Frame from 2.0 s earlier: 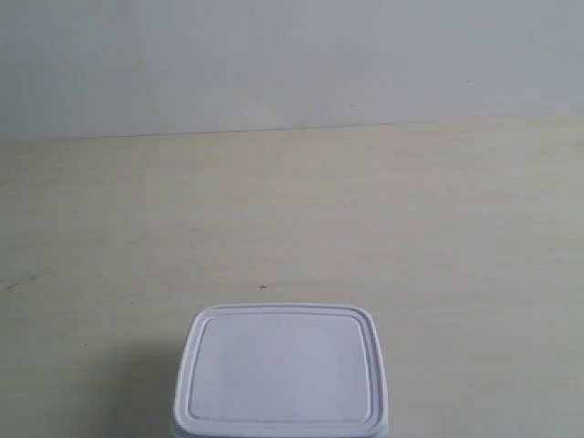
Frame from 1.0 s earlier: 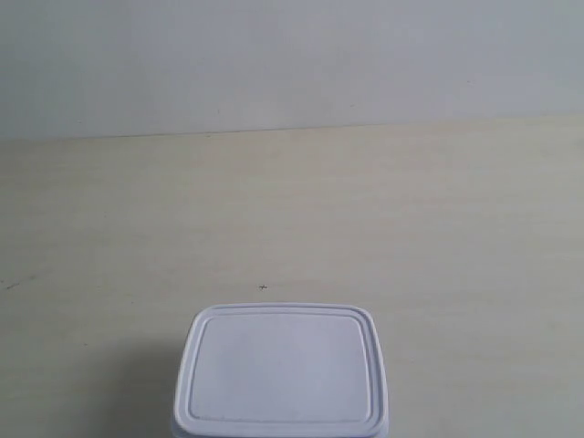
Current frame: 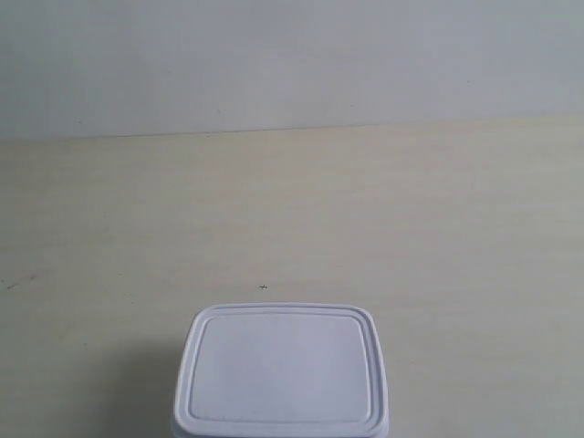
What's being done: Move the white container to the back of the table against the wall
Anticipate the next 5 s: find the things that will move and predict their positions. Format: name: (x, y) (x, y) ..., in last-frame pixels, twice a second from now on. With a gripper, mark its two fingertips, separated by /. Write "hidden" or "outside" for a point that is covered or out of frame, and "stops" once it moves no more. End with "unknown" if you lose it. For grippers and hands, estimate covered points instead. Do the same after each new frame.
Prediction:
white lidded container: (281, 374) (281, 374) (281, 374) (281, 374) (281, 374) (281, 374) (281, 374) (281, 374) (281, 370) (283, 347) (284, 324)
robot's left gripper: outside outside outside outside outside (181, 214)/(182, 214) (195, 397)/(196, 398) outside outside (211, 425)/(212, 425) (219, 384)/(220, 384)
robot's right gripper: outside outside outside outside outside (348, 186)/(349, 186) (313, 393)/(314, 392) outside outside (330, 433)/(331, 433) (325, 392)/(325, 391)

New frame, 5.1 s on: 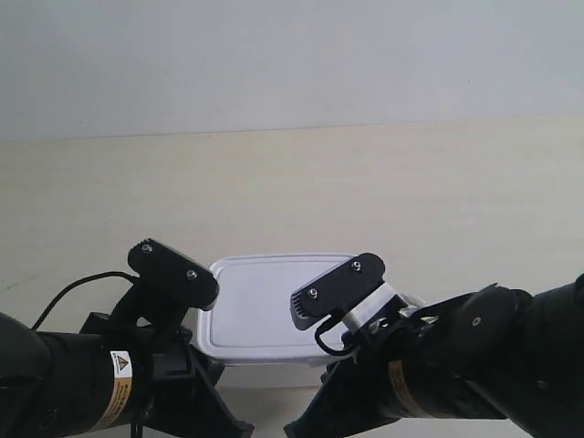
white lidded container: (285, 319) (286, 300) (286, 282) (285, 271) (284, 261) (283, 252) (280, 245) (278, 237) (280, 227) (276, 219) (276, 213)
robot's left gripper: (221, 377)/(221, 377) (215, 352)/(216, 352) (247, 372)/(248, 372) (259, 355)/(260, 355) (248, 320)/(248, 320) (235, 303)/(236, 304) (235, 285)/(235, 286) (229, 278)/(230, 278) (226, 264)/(227, 265) (221, 258)/(222, 258) (218, 249)/(218, 249)
robot's right gripper: (323, 384)/(324, 384) (324, 339)/(324, 338) (312, 322)/(313, 322) (318, 317)/(318, 317) (343, 306)/(343, 306) (332, 290)/(332, 289) (325, 285)/(326, 284) (313, 274)/(314, 273) (325, 265)/(326, 265) (304, 246)/(305, 246) (307, 262)/(307, 262)

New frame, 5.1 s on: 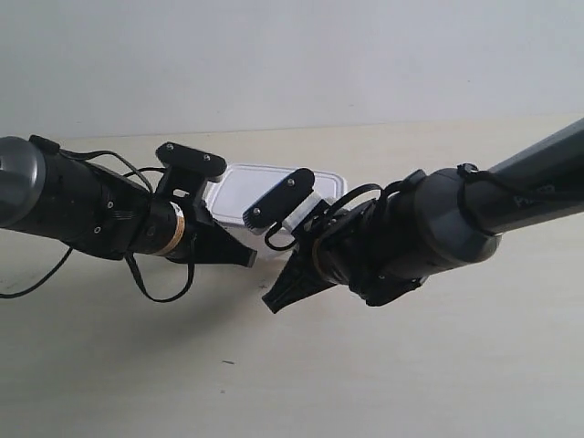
white lidded container: (276, 212) (284, 202) (289, 192) (289, 185) (292, 177) (294, 170) (294, 164) (296, 163) (297, 162) (296, 158) (295, 153)
robot's left gripper: (220, 244)/(221, 244) (233, 239)/(234, 239) (244, 231)/(244, 232) (240, 224)/(240, 224) (250, 211)/(251, 212) (249, 203)/(250, 203) (242, 202)/(242, 202) (275, 222)/(276, 222) (278, 184)/(278, 184) (278, 187)/(279, 187) (266, 181)/(266, 182)
robot's right gripper: (306, 258)/(306, 258) (305, 241)/(305, 241) (314, 226)/(314, 226) (318, 212)/(318, 212) (313, 206)/(314, 205) (330, 196)/(330, 195) (326, 182)/(326, 182) (343, 182)/(343, 181) (350, 175)/(351, 174) (346, 171)/(346, 171) (340, 173)/(341, 172)

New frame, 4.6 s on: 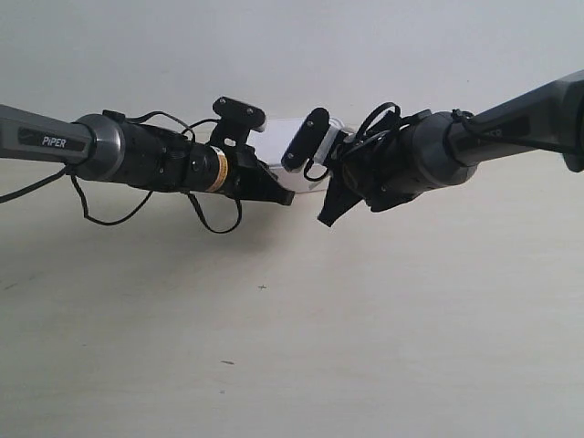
white lidded container: (296, 156) (295, 152) (294, 150) (293, 147) (292, 145) (291, 143) (290, 139) (290, 136) stops
robot's left gripper: (276, 182)/(277, 183) (267, 181)/(267, 181) (270, 173)/(271, 173) (269, 168)/(269, 169) (271, 167)/(271, 167) (272, 160)/(272, 160) (272, 161)/(272, 161) (264, 158)/(265, 158) (266, 162)/(267, 162) (259, 161)/(259, 161) (261, 159)/(261, 159)
robot's right gripper: (346, 171)/(346, 170) (338, 174)/(338, 173) (326, 160)/(326, 160) (322, 168)/(322, 168) (317, 167)/(318, 167) (318, 167)/(318, 166) (318, 157)/(318, 157) (312, 162)/(312, 162) (311, 160)/(311, 160) (310, 159)/(310, 159) (312, 150)/(313, 150)

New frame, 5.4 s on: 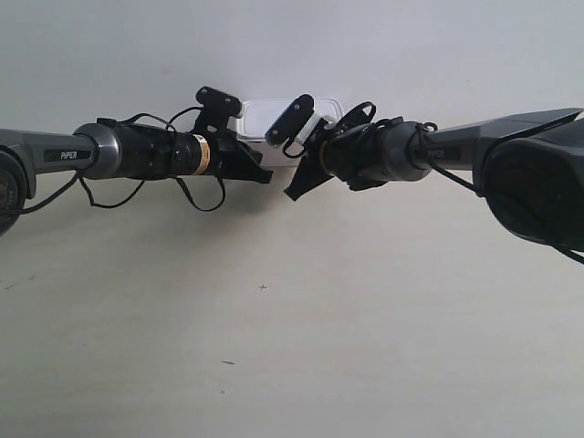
robot's left gripper: (261, 159)/(262, 159) (263, 160)/(263, 160) (262, 162)/(263, 162) (250, 161)/(250, 161) (238, 177)/(239, 177) (180, 170)/(181, 171) (66, 235)/(67, 235) (47, 254)/(47, 254) (53, 284)/(54, 284) (53, 292)/(53, 292) (53, 292)/(53, 292)
robot's right gripper: (311, 155)/(311, 154) (317, 153)/(318, 153) (320, 153)/(320, 153) (331, 157)/(331, 156) (352, 169)/(352, 169) (421, 141)/(422, 141) (513, 120)/(514, 120) outside outside outside outside

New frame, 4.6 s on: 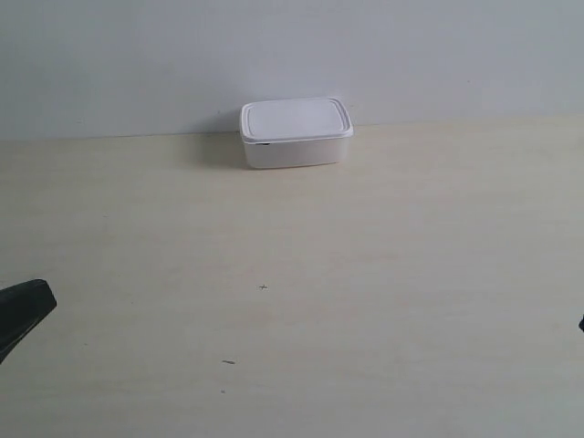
robot's left gripper: (53, 292)/(53, 292) (54, 293)/(55, 293) outside outside stops
robot's right gripper: outside outside (582, 318)/outside outside outside outside outside outside outside outside outside

